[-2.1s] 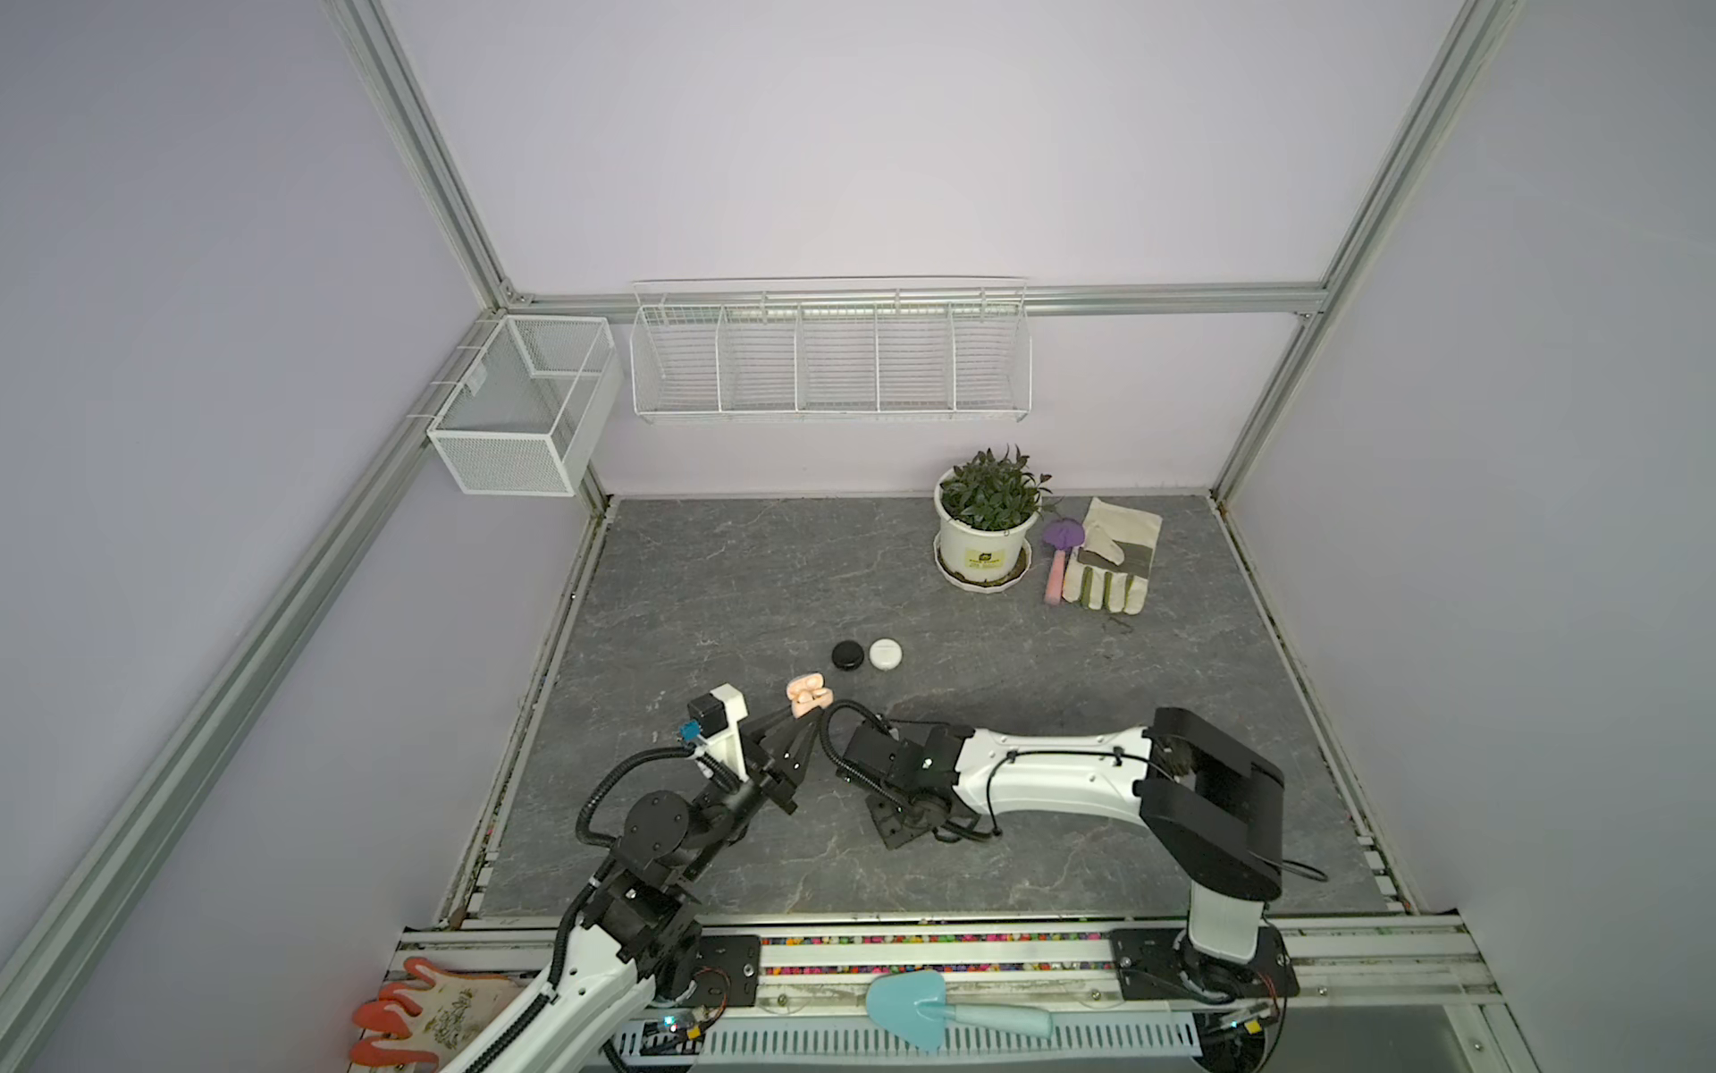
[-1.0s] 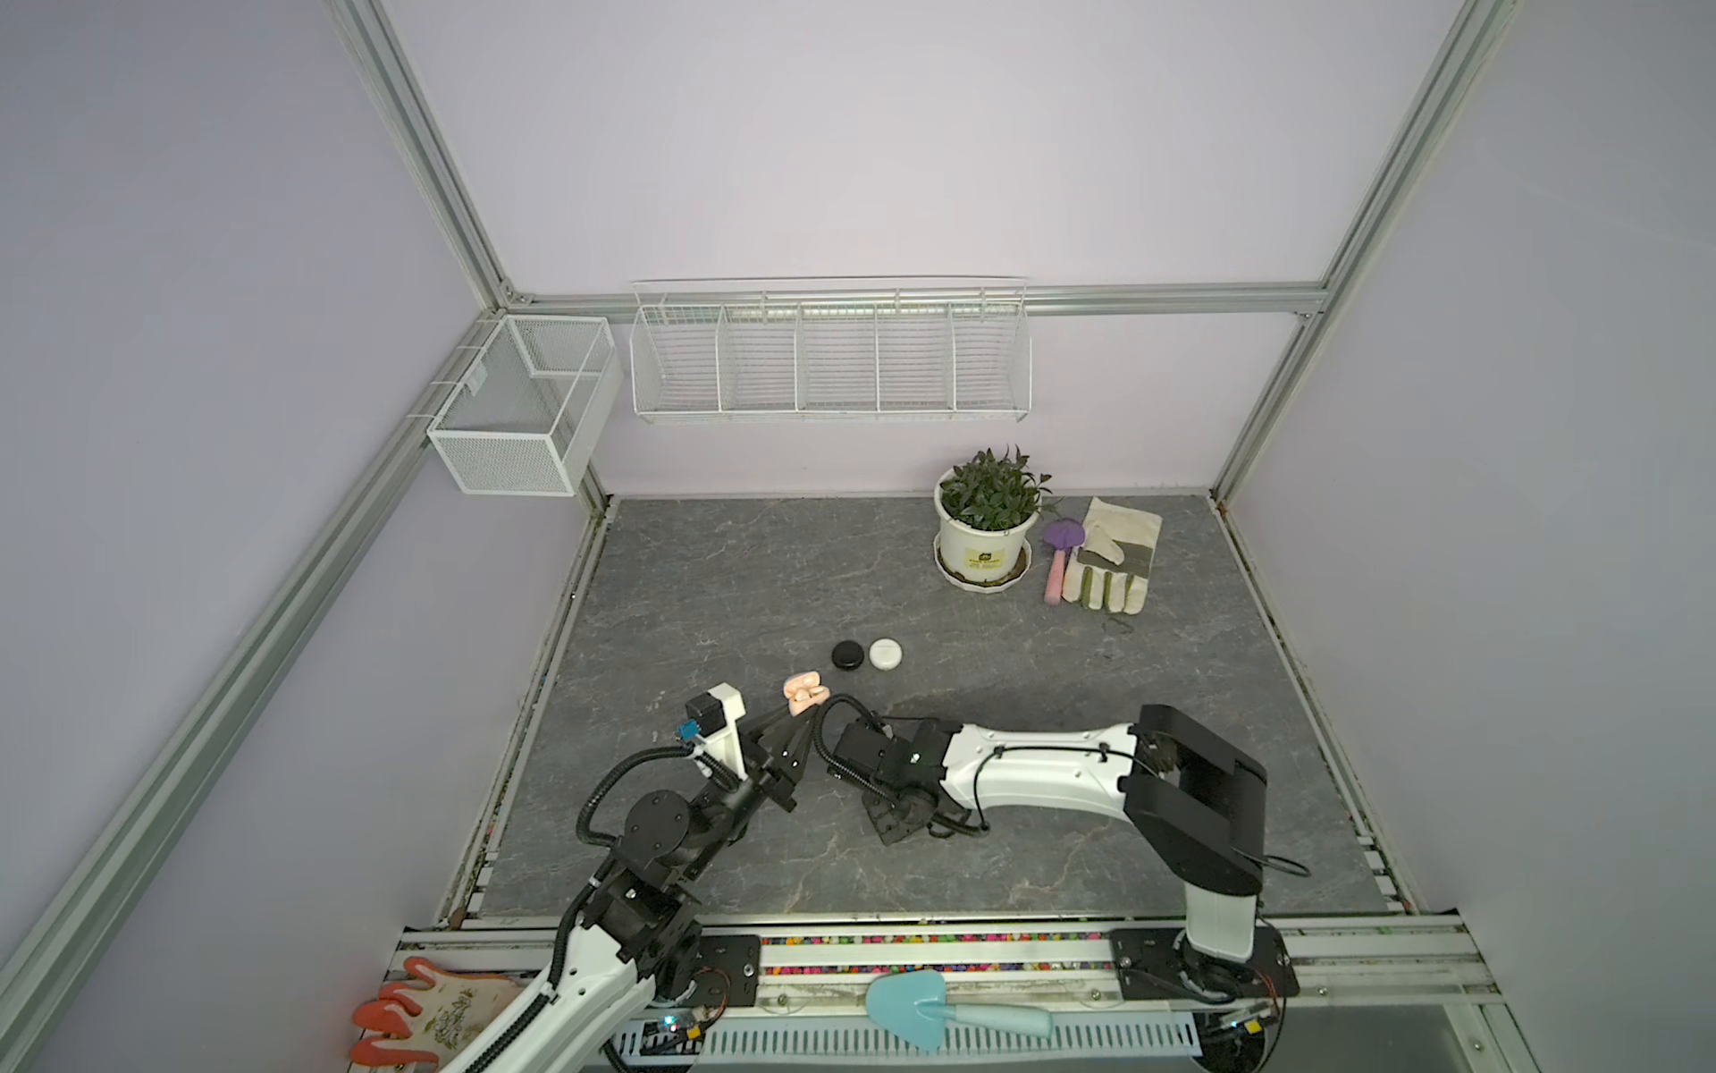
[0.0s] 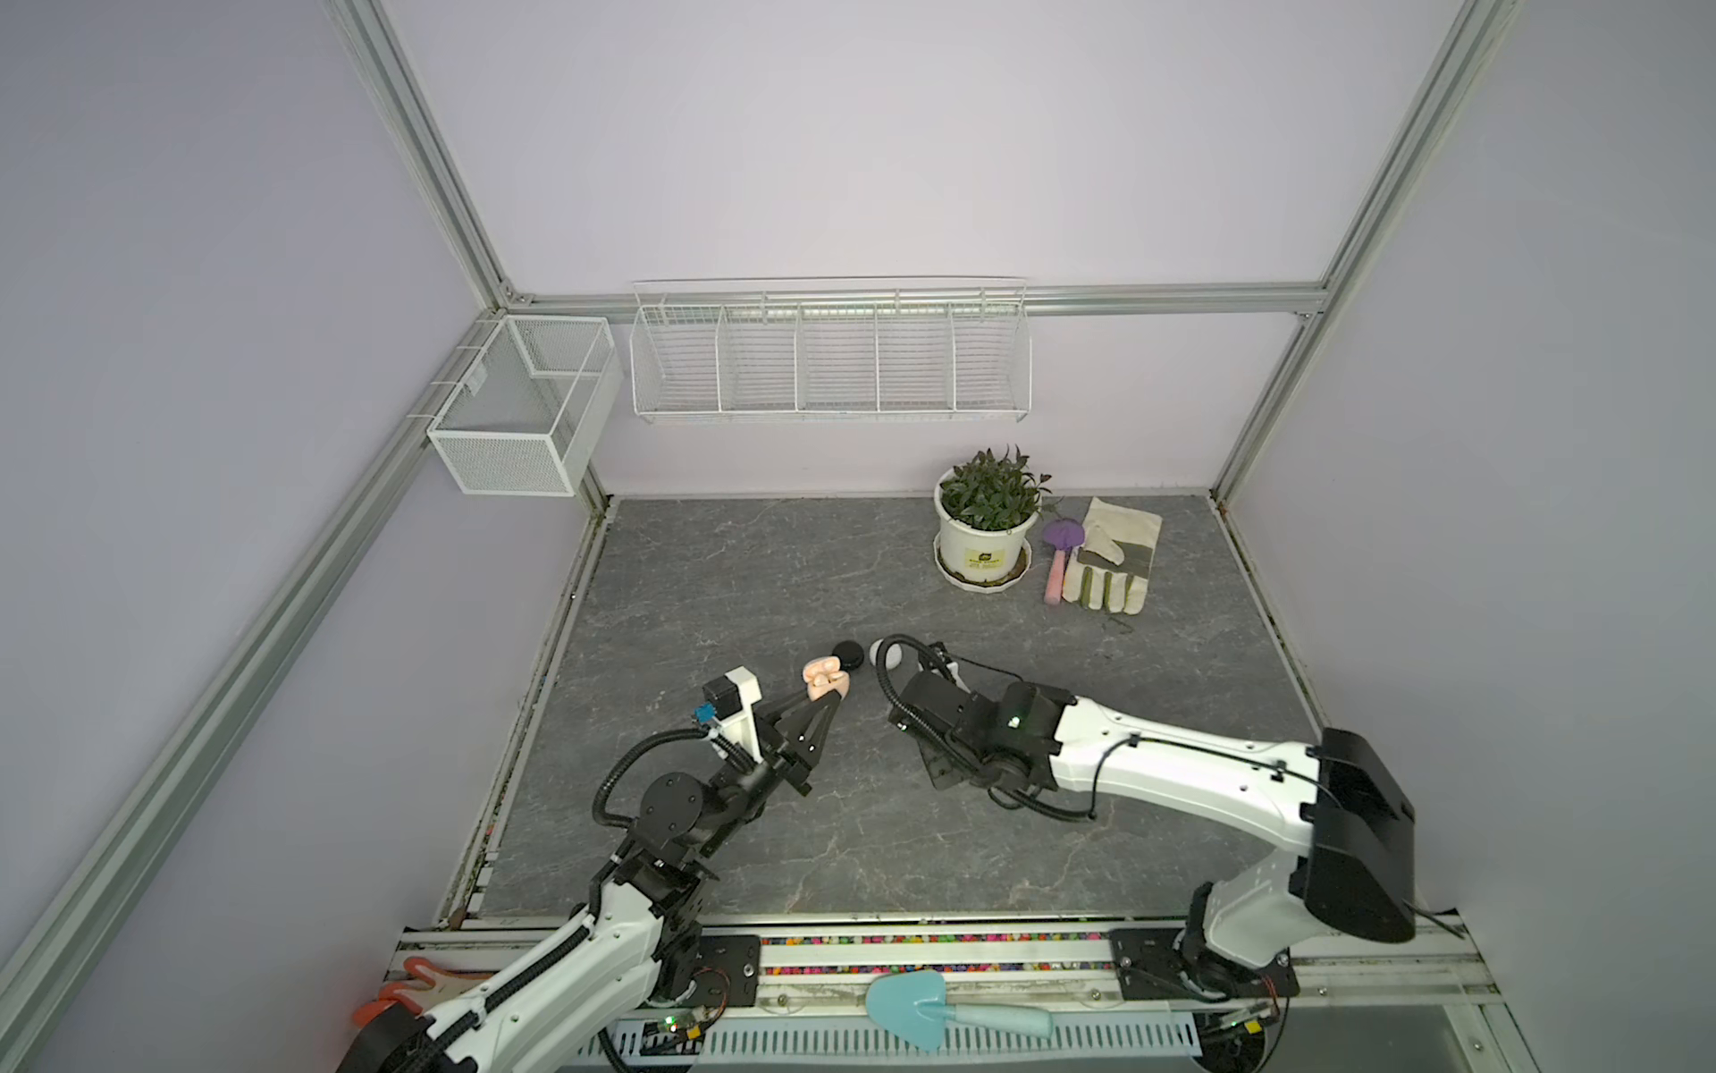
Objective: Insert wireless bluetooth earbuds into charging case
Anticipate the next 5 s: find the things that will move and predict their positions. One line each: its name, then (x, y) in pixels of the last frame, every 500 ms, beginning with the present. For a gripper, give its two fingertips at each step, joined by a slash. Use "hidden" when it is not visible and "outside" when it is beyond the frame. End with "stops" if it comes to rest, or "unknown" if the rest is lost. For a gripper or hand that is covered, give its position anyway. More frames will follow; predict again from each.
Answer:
pink charging case: (826, 679) (854, 658) (869, 649) (868, 649) (866, 649) (866, 649) (869, 652) (884, 673) (891, 686) stops
robot's left gripper: (824, 685)/(834, 692) (855, 665)/(864, 675) (868, 656)/(876, 668) (868, 657)/(875, 669) (867, 656)/(874, 669) (867, 656)/(874, 668) (866, 657)/(874, 669) (885, 680)/(890, 694) (891, 693)/(895, 707) stops
robot's right gripper: (944, 740)/(958, 735) (937, 652)/(953, 646) (895, 624)/(911, 617) (874, 619)/(890, 611) (866, 626)/(882, 618) (863, 635)/(880, 627) (861, 644)/(906, 619) (900, 661)/(932, 626) (900, 675)/(935, 645) stops

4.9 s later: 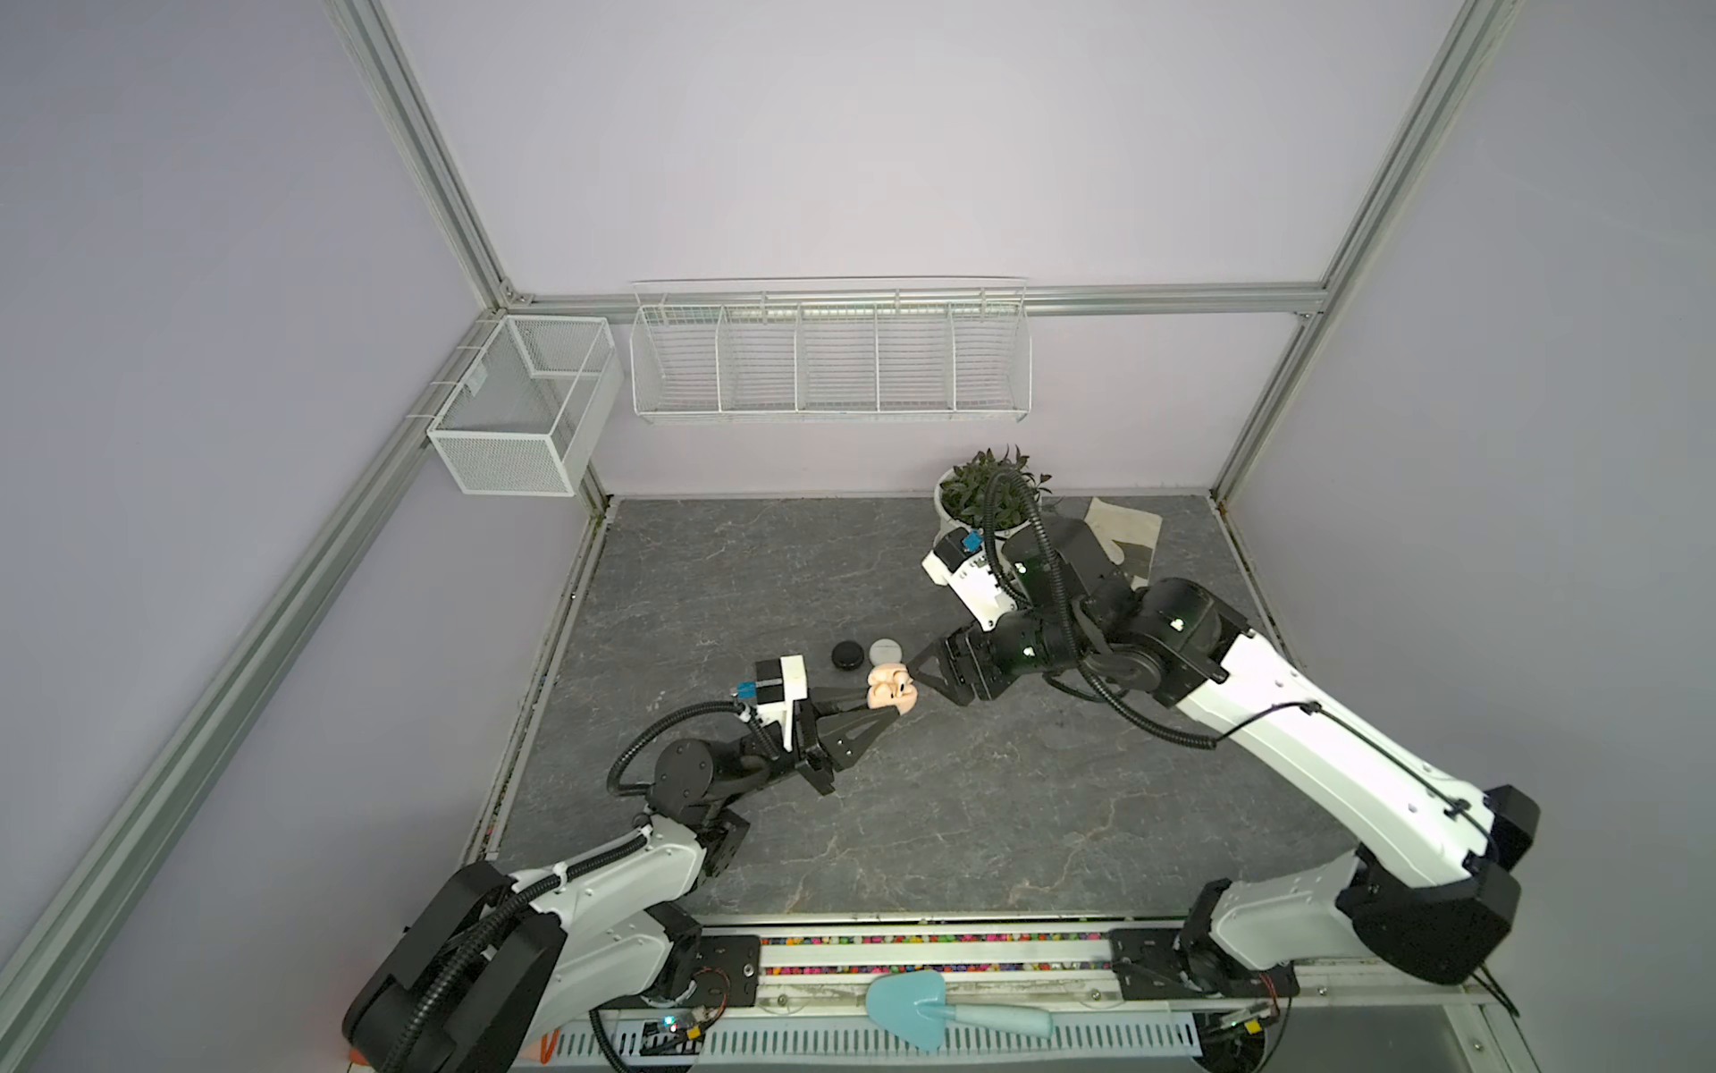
pink charging case: (893, 689) (893, 689) (893, 689) (893, 689) (890, 689) (893, 693) (892, 690) (863, 659) (803, 645) (816, 655) (817, 656)
robot's left gripper: (890, 693)/(894, 708) (889, 693)/(894, 708) (889, 693)/(893, 708) (889, 693)/(893, 708) (888, 693)/(893, 708) (893, 698)/(896, 713) (894, 700)/(898, 716) (847, 652)/(855, 656) (804, 652)/(813, 648) (814, 663)/(823, 658) (817, 660)/(825, 656)
robot's right gripper: (910, 670)/(947, 643) (917, 670)/(955, 641) (892, 667)/(933, 632) (897, 667)/(938, 633) (932, 683)/(970, 648) (887, 691)/(907, 666) (894, 696)/(903, 675) (920, 694)/(945, 672) (925, 668)/(957, 647) stops

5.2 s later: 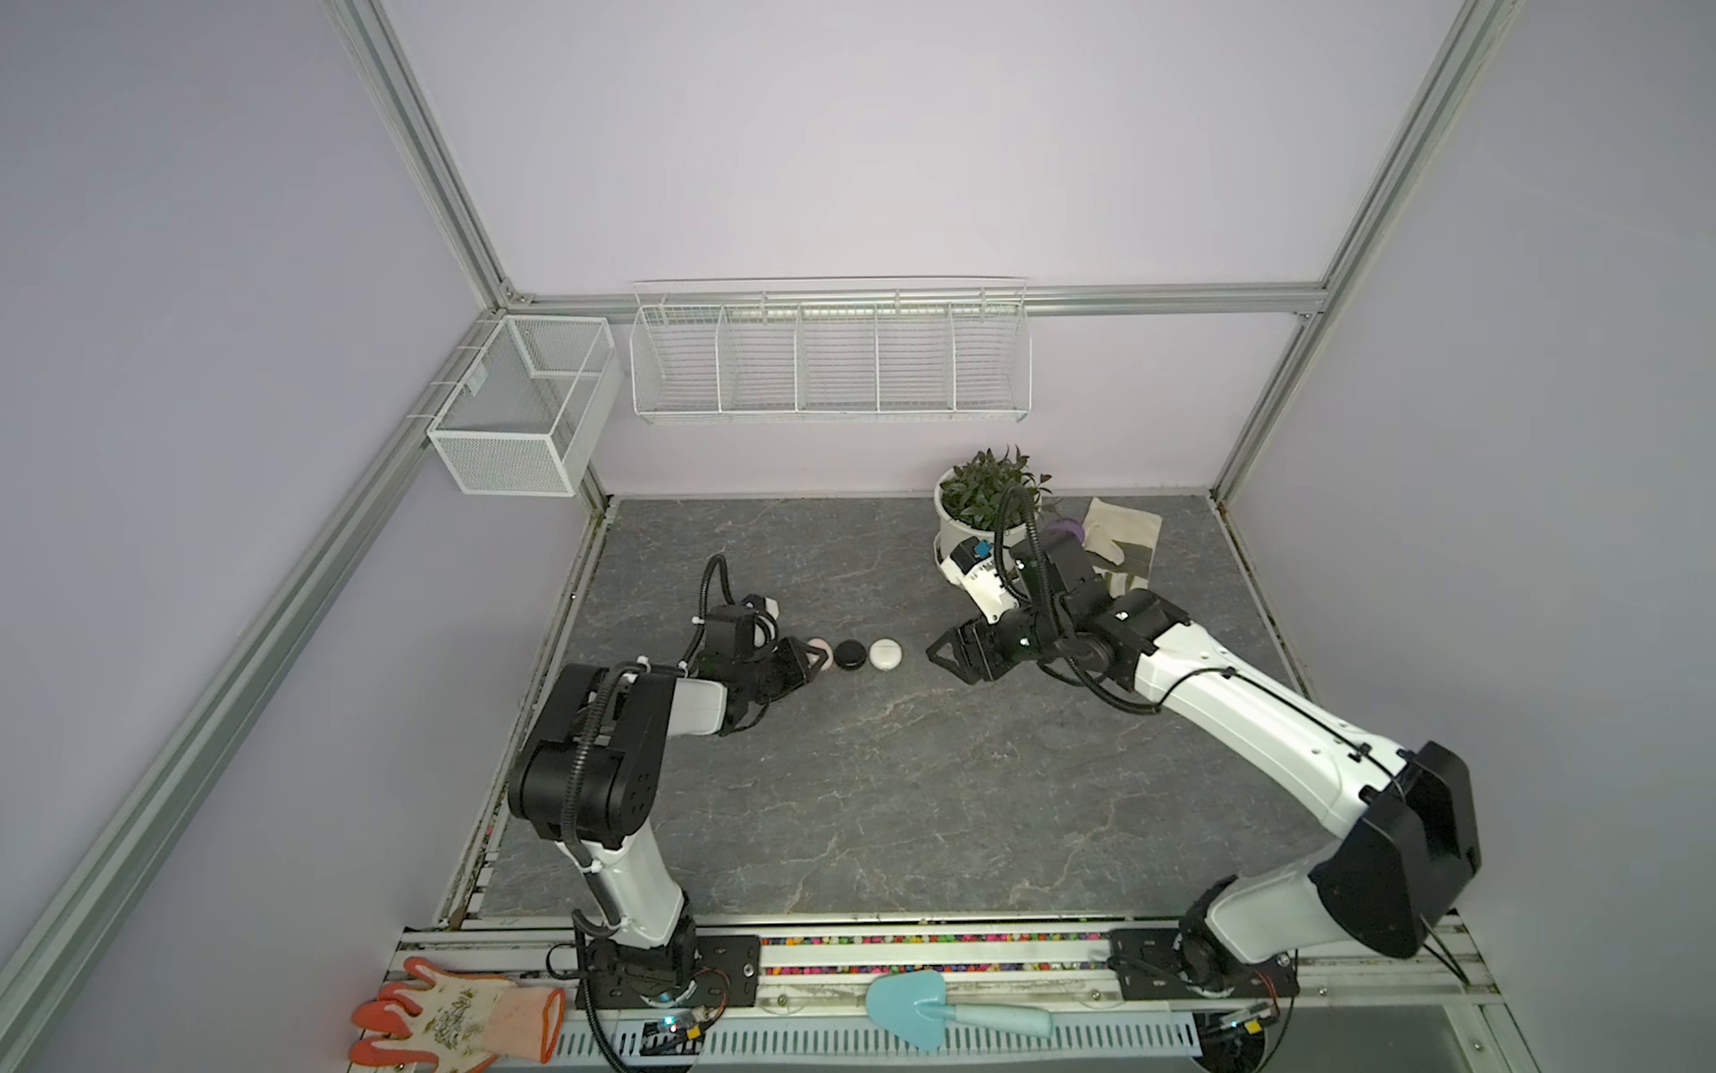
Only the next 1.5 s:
robot's left gripper: (816, 662)/(825, 657) (751, 674)/(804, 651) (661, 647)/(728, 639) (653, 644)/(720, 635)
robot's right gripper: (929, 654)/(959, 635) (1006, 674)/(1058, 644) (1098, 656)/(1158, 647) (1112, 640)/(1168, 637)

